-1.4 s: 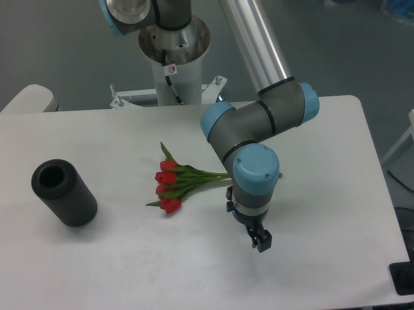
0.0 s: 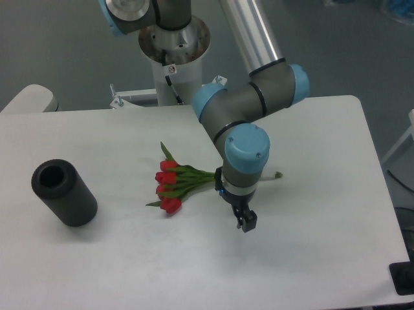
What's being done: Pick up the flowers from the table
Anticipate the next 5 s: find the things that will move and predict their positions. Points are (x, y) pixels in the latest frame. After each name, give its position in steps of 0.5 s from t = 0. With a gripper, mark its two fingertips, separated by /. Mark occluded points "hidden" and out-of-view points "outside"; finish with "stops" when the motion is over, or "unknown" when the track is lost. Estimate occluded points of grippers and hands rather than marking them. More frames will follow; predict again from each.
bouquet of red tulips: (197, 181) (197, 181) (197, 181) (198, 182) (200, 184) (202, 186) (209, 192) (218, 201) (223, 216) (227, 226) (228, 233)
gripper: (241, 225)/(224, 195) (227, 207)/(215, 177) (215, 195)/(207, 164) (212, 190)/(204, 160) (213, 194)/(205, 165) (214, 190)/(210, 179) (222, 189)/(220, 184) (231, 197)/(228, 193) (236, 213)/(233, 209) (242, 221)/(239, 216) (241, 230)/(238, 226)

